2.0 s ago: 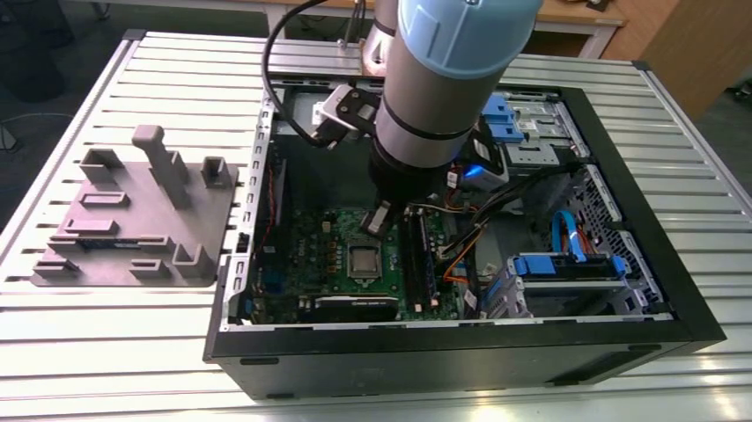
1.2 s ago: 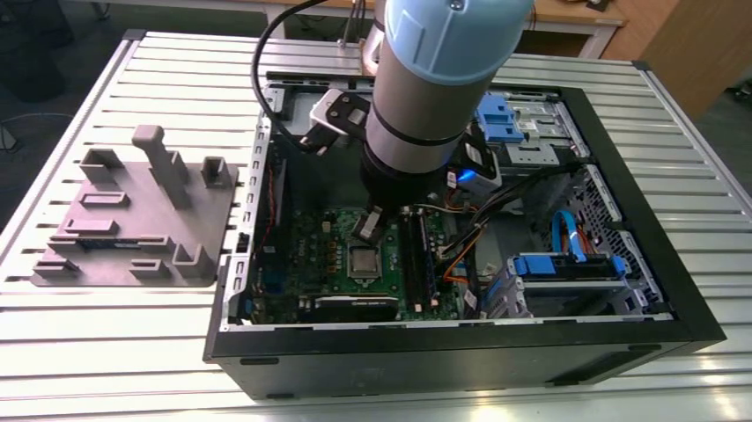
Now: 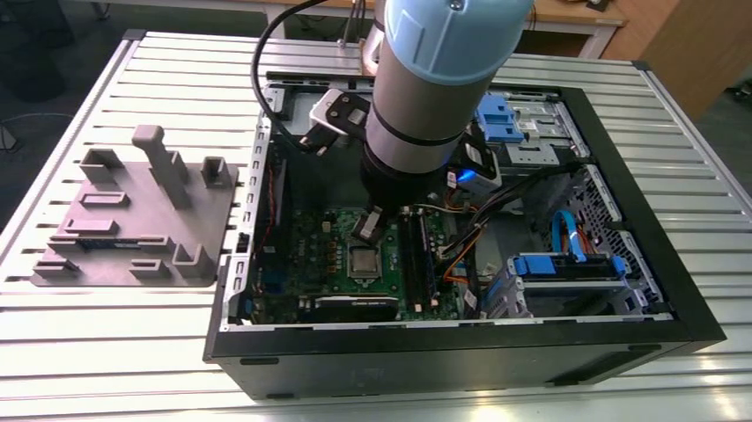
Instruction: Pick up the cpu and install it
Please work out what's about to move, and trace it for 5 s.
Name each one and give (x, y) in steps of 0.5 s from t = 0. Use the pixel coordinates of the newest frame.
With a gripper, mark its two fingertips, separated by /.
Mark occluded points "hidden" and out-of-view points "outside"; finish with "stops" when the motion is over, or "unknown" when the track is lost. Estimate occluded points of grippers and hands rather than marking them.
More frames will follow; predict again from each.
gripper: (382, 228)/(382, 228) (389, 228)/(388, 228) (399, 223)/(398, 224) (405, 220)/(405, 221) (409, 218)/(409, 218) (409, 218)/(409, 218) (409, 218)/(409, 218) (409, 217)/(409, 218) (409, 213)/(408, 213) (408, 210)/(407, 210) (405, 207)/(405, 207)

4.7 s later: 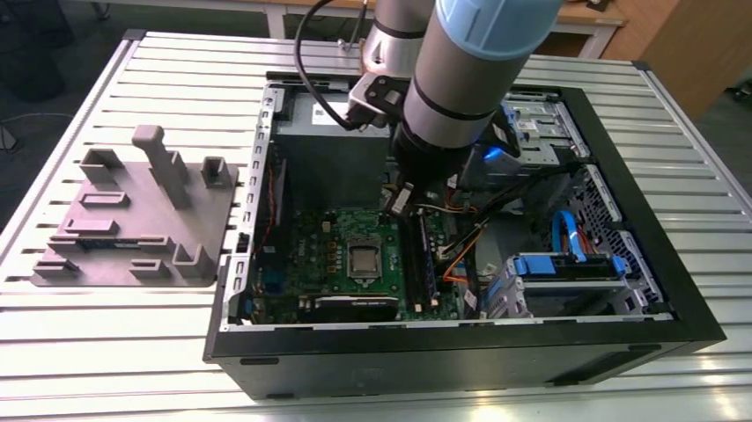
gripper: (406, 209)/(406, 209) (404, 206)/(404, 207) (400, 207)/(400, 207) (399, 208)/(399, 208) (397, 210)/(397, 210) (396, 212)/(396, 213) (395, 215)/(395, 215) (395, 220)/(395, 220) stops

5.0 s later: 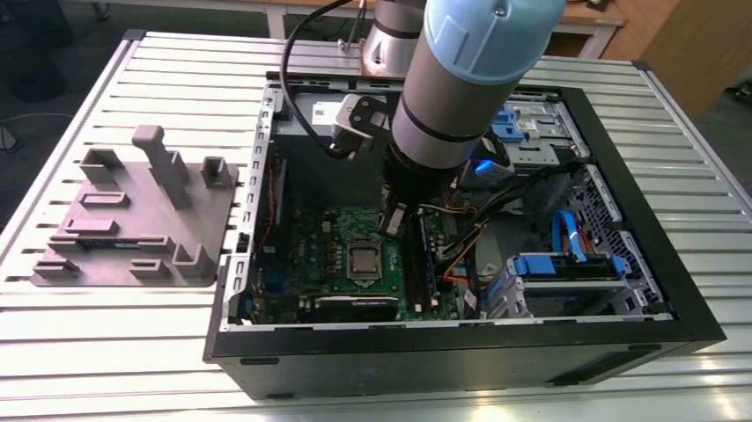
gripper: (395, 224)/(395, 224) (395, 224)/(395, 224) (395, 224)/(395, 225) (394, 227)/(394, 227) (394, 232)/(394, 233) (393, 236)/(393, 236) (393, 240)/(393, 241) (392, 243)/(392, 244) (391, 247)/(391, 247) (391, 256)/(391, 256) (391, 259)/(391, 259)

